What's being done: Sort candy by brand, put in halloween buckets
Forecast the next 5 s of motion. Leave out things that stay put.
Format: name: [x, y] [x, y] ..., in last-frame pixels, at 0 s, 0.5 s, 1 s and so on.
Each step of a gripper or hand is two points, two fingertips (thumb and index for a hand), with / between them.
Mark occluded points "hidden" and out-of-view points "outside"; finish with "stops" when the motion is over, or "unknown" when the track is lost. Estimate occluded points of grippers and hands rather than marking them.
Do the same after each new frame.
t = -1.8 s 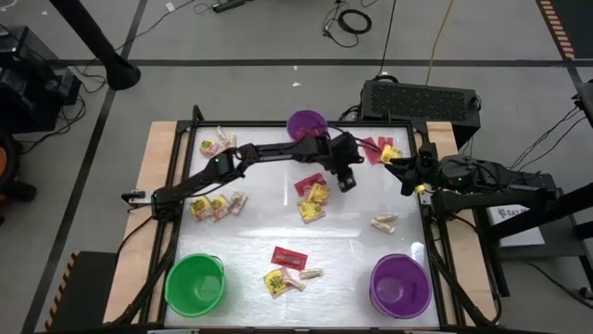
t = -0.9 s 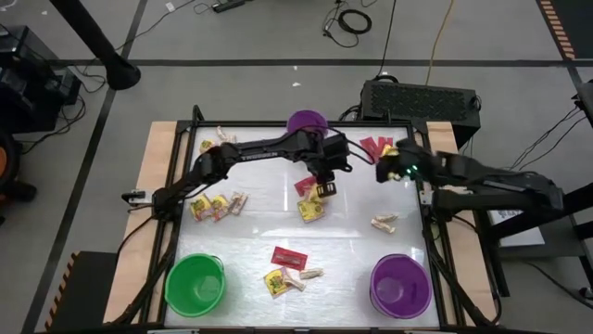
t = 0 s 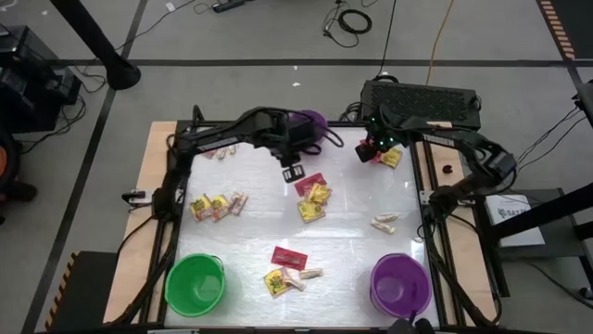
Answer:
red candy packet: [371, 150] [372, 151] [370, 153] [370, 154] [364, 156] [330, 177] [285, 210] [258, 232] [256, 239] stops
gloved hand: [400, 321]/[413, 312] [402, 315]/[414, 305] [400, 324]/[410, 316] [400, 330]/[409, 320] [403, 332]/[411, 324] outside outside outside outside outside outside
robot's left gripper: [290, 153]/[292, 158] [272, 159]/[274, 163] [277, 161]/[280, 165] [279, 160]/[282, 163] [274, 161]/[276, 166] [265, 183]/[265, 188] [244, 207]/[244, 212] [237, 218]/[237, 223] [243, 217]/[243, 222] [256, 233]/[255, 237] [266, 237]/[265, 245]
robot's right gripper: [365, 152]/[374, 147] [368, 149]/[377, 145] [369, 162]/[377, 157] [373, 163]/[376, 161] [373, 159]/[374, 159] [329, 186]/[330, 185] [287, 213]/[287, 213] [259, 236]/[259, 235] [263, 238]/[262, 230] [273, 223]/[273, 214] [275, 209]/[275, 201]

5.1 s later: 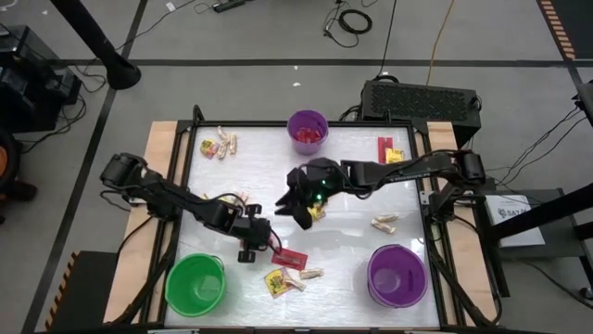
red candy packet: [258, 240] [258, 240] [258, 241] [227, 245] hidden hidden hidden [206, 287] stops
robot's left gripper: [265, 234]/[264, 243] [266, 233]/[266, 241] [268, 241]/[268, 243] [236, 246]/[235, 249] [193, 271]/[192, 274] [198, 291]/[197, 294] [195, 289]/[195, 299] [214, 282]/[212, 291] [269, 235]/[267, 245] [284, 241]/[281, 250] [282, 245]/[279, 253]
robot's right gripper: [276, 215]/[276, 207] [289, 257]/[289, 250] [303, 273]/[304, 266] [294, 231]/[297, 226] [288, 199]/[291, 194] [287, 204]/[288, 198] [291, 201]/[292, 195] [292, 208]/[293, 203] [301, 217]/[303, 212] [310, 226]/[312, 221] [310, 227]/[312, 221]

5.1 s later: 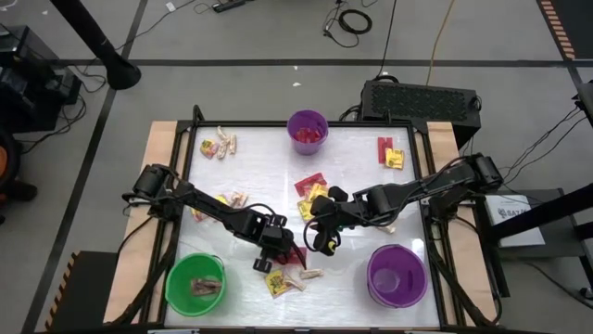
red candy packet: [288, 256] [286, 252] [272, 241] [233, 252] [203, 273] [191, 283] [192, 285] stops
robot's left gripper: [282, 246]/[280, 252] [278, 246]/[278, 246] [263, 236]/[263, 236] [218, 250]/[218, 250] [184, 273]/[184, 273] [175, 277]/[175, 279] [182, 271]/[180, 278] [250, 216]/[249, 223] [291, 192]/[290, 198] [302, 187]/[301, 192] [305, 182]/[305, 187]
robot's right gripper: [310, 226]/[312, 221] [311, 224]/[313, 219] [310, 216]/[312, 210] [296, 195]/[298, 189] [292, 185]/[294, 180] [292, 185]/[294, 180] [294, 186]/[296, 180] [304, 203]/[306, 197] [328, 225]/[330, 220] [347, 218]/[349, 212] [355, 212]/[357, 207]

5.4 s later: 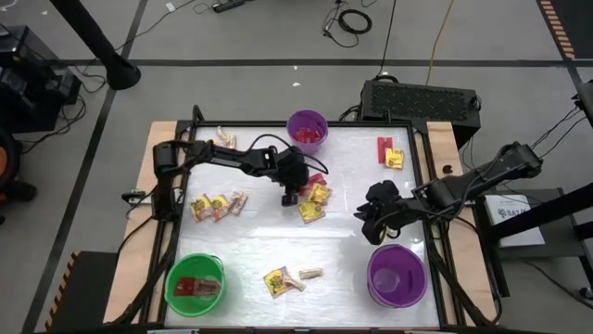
red candy packet: [310, 184] [310, 184] [310, 184] [304, 185] [294, 183] [269, 217] [225, 255] [192, 281] [194, 280] [201, 289] [201, 289]
robot's left gripper: [304, 185]/[304, 189] [303, 183]/[303, 188] [302, 182]/[301, 192] [294, 188]/[294, 195] [289, 184]/[288, 184] [258, 222]/[258, 222] [215, 278]/[215, 279] [181, 288]/[181, 289] [186, 285]/[186, 286] [183, 282]/[182, 292] [210, 262]/[208, 273]
robot's right gripper: [355, 215]/[357, 211] [356, 217]/[358, 212] [356, 217]/[358, 213] [356, 219]/[358, 214] [356, 218]/[358, 214] [354, 197]/[357, 193] [353, 177]/[357, 173] [353, 168]/[357, 165] [352, 170]/[355, 167] [359, 162]/[363, 160] [362, 157]/[366, 155]

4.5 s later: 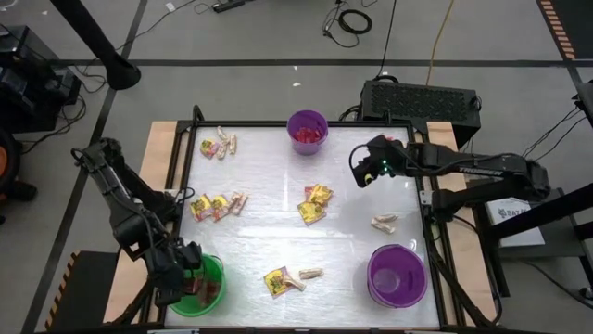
red candy packet: [385, 150] hidden [385, 150] [385, 150] [385, 150] [385, 150] [385, 150] [383, 151] [381, 151] hidden [340, 174]
gloved hand: outside outside outside [407, 318]/[420, 308] [408, 314]/[422, 304] [409, 310]/[423, 301] [403, 317]/[416, 308] [398, 322]/[411, 313] [407, 325]/[419, 313] [419, 330]/[428, 315] outside
robot's left gripper: [183, 282]/[182, 292] [210, 262]/[208, 273] [262, 213]/[261, 223] [282, 189]/[284, 197] [285, 185]/[287, 193] [284, 193]/[286, 201] [282, 203]/[284, 212] [282, 205]/[283, 213] [282, 205]/[283, 214] [279, 204]/[281, 213] [260, 222]/[260, 232]
robot's right gripper: [359, 162]/[363, 160] [362, 157]/[366, 155] [369, 158]/[374, 156] [368, 151]/[380, 145] [375, 150]/[388, 145] [376, 145]/[387, 143] [375, 155]/[384, 152] [378, 158]/[383, 156] [381, 150]/[381, 150] [374, 139]/[374, 139] [341, 178]/[341, 178]

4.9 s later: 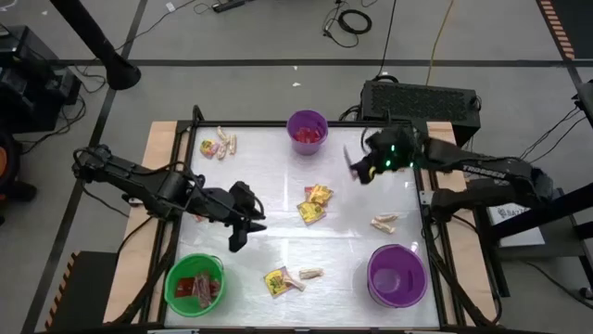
red candy packet: [350, 162] [297, 223] [257, 243] [248, 246] [250, 249] [250, 249] [250, 249] [249, 249] [250, 248] [252, 247] [254, 245]
robot's left gripper: [265, 218]/[266, 228] [239, 239]/[237, 250] [230, 246]/[227, 257] [232, 242]/[230, 253] [233, 240]/[230, 251] [253, 229]/[252, 239] [263, 247]/[259, 256] [267, 253]/[263, 261] [267, 250]/[264, 256] [271, 248]/[271, 248] [268, 242]/[268, 242]
robot's right gripper: [349, 169]/[349, 169] [297, 230]/[297, 230] [256, 252]/[256, 252] [247, 251]/[247, 251] [252, 255]/[255, 250] [287, 240]/[290, 231] [312, 233]/[315, 223] [314, 239]/[318, 229] [317, 238]/[320, 228] [319, 235]/[322, 225] [317, 221]/[317, 210]

